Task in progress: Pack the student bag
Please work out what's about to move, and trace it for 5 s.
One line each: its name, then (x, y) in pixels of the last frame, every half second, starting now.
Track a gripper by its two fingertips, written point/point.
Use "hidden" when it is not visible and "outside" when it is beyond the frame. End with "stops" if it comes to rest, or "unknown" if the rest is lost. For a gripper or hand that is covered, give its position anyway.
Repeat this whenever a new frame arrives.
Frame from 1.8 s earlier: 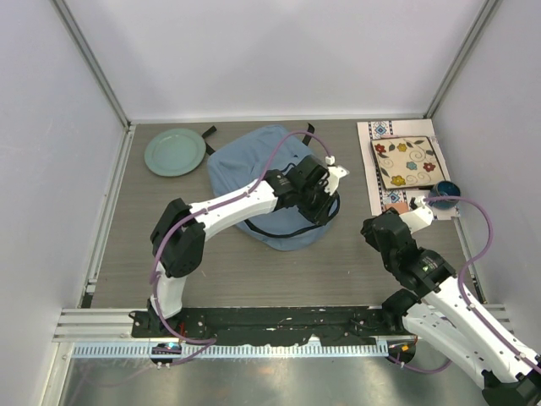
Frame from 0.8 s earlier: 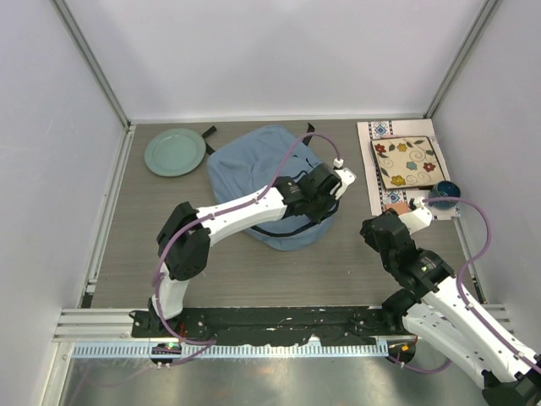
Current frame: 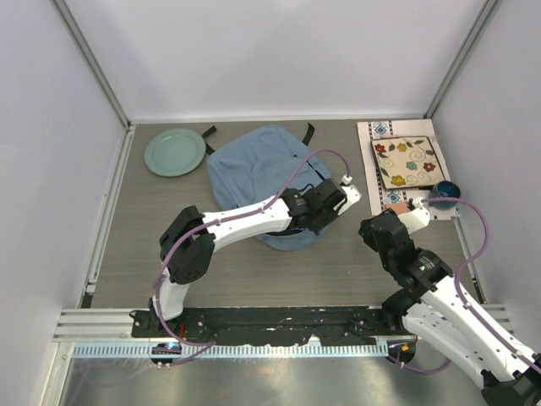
blue fabric backpack: (272, 187) (272, 187) (272, 187) (277, 186) (284, 185) stops
robot's left gripper: (319, 223)/(319, 223) (306, 203)/(324, 221) (226, 192)/(256, 195) (212, 206)/(242, 202) (234, 212)/(260, 203) (246, 216)/(260, 208) (249, 213)/(258, 208) stops
robot's right gripper: (363, 223)/(370, 228) (355, 219)/(369, 230) (311, 219)/(327, 232) (326, 219)/(329, 222) (331, 204)/(347, 214) (298, 208)/(315, 211) (276, 216)/(289, 211) (268, 229)/(279, 223) (266, 226)/(276, 220) (267, 219)/(275, 214) (269, 226)/(277, 221)

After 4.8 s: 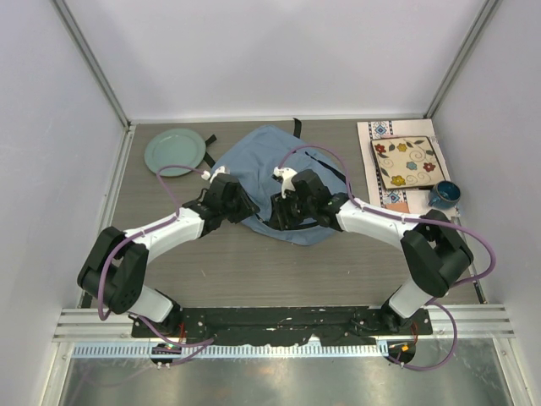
blue fabric backpack: (282, 185) (282, 185) (282, 185) (282, 185) (282, 185) (276, 186) (268, 187) (268, 187) (268, 187) (266, 187) (263, 188)
robot's left gripper: (251, 212)/(257, 208) (251, 212)/(257, 208) (252, 212)/(257, 208) (254, 209)/(257, 207) (253, 209)/(256, 208) (238, 204)/(240, 203) (216, 210)/(234, 196) (237, 231)/(254, 213) (248, 227)/(260, 213) (252, 222)/(253, 222) (233, 218)/(234, 217)
robot's right gripper: (269, 225)/(278, 221) (267, 228)/(275, 223) (269, 227)/(270, 227) (267, 223)/(267, 223) (271, 227)/(271, 227) (276, 230)/(277, 230) stops

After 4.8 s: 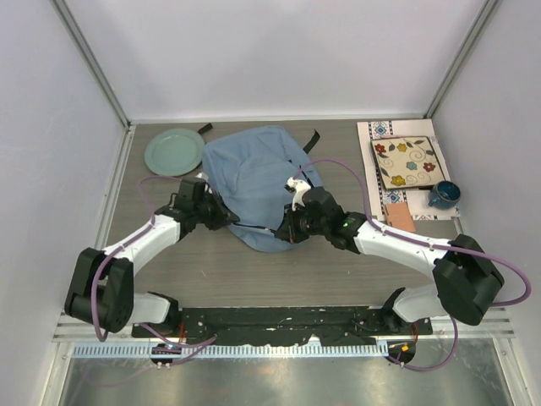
robot's left gripper: (235, 219)/(236, 218) (220, 219)/(236, 210) (226, 234)/(243, 215) (254, 228)/(265, 213) (255, 226)/(256, 225) (228, 223)/(228, 222) (213, 223)/(228, 204) (231, 238)/(245, 216) (251, 240)/(261, 214) (260, 238)/(266, 222) (262, 234)/(263, 233)

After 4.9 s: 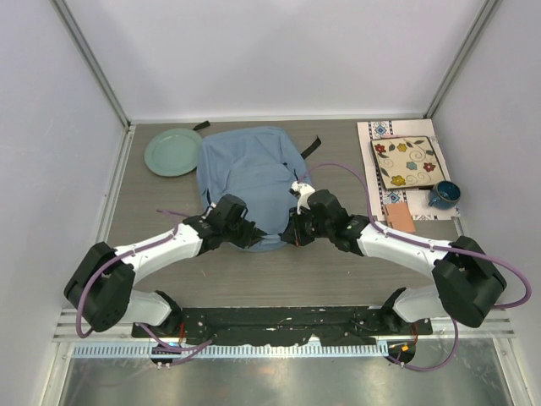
blue fabric backpack: (254, 189) (252, 190) (250, 190) (249, 191) (249, 191) (249, 191) (248, 191) (248, 192) (247, 194) (246, 195) (249, 200)
robot's left gripper: (262, 234)/(263, 233) (250, 234)/(251, 233) (234, 239)/(234, 238) (230, 251)/(245, 233) (238, 220)/(266, 220) (257, 225)/(281, 245) (264, 232)/(279, 246) (269, 238)/(269, 239) (263, 240)/(263, 240) stops
robot's right gripper: (283, 237)/(284, 237) (287, 232)/(288, 232) (300, 226)/(301, 226) (301, 226)/(301, 226) (300, 229)/(301, 228) (300, 227)/(301, 227) (299, 224)/(299, 224) (295, 216)/(295, 216) (293, 209)/(294, 209) (298, 206)/(299, 206) (300, 198)/(300, 198)

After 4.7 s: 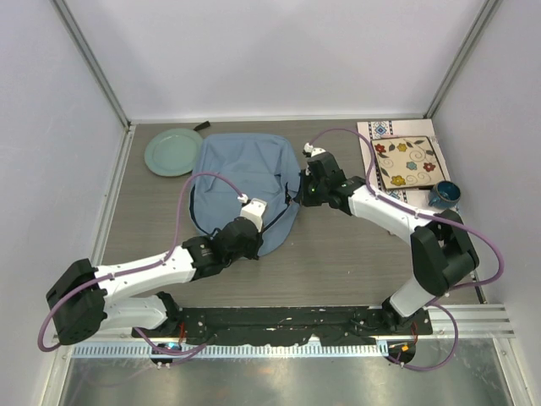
blue fabric backpack: (245, 195) (254, 204) (262, 213) (266, 214) stops
robot's left gripper: (261, 241)/(262, 242) (270, 248)/(270, 249) (283, 266)/(284, 267) (282, 267)/(283, 268) (266, 261)/(291, 278) (247, 226)/(276, 236) (241, 200)/(273, 204) (260, 189)/(292, 195) (269, 189)/(298, 199) (284, 180)/(308, 192) (290, 185)/(308, 202)
robot's right gripper: (300, 199)/(300, 199) (302, 200)/(302, 200) (323, 217)/(324, 217) (325, 219)/(325, 220) (331, 202)/(345, 209) (324, 202)/(343, 213) (309, 201)/(326, 213) (308, 210)/(317, 217) (311, 223)/(313, 224) (313, 222)/(314, 223) (315, 220)/(317, 221)

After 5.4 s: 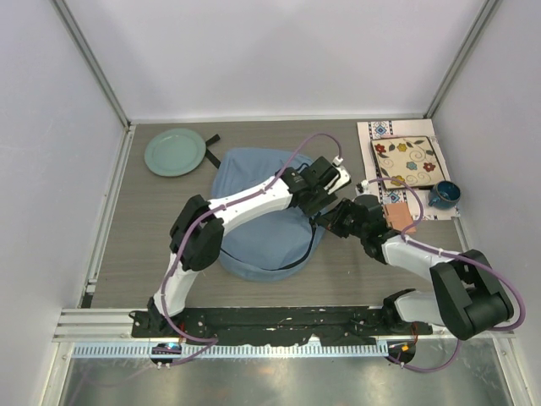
robot's left gripper: (298, 191)/(309, 208) (300, 197)/(305, 205) (301, 198)/(301, 198) (299, 192)/(299, 192) (290, 182)/(302, 195) (295, 186)/(305, 199) (294, 188)/(304, 201) (297, 194)/(299, 198) (298, 195)/(298, 195) (294, 191)/(294, 191) (289, 187)/(289, 187)
robot's right gripper: (317, 220)/(319, 220) (318, 220)/(319, 221) (318, 220)/(320, 221) (319, 220)/(320, 221) (319, 220)/(321, 221) (319, 220)/(321, 221) (319, 221)/(321, 222) (319, 221)/(321, 222) (320, 219)/(322, 220) (317, 209)/(325, 215) (308, 201)/(316, 205)

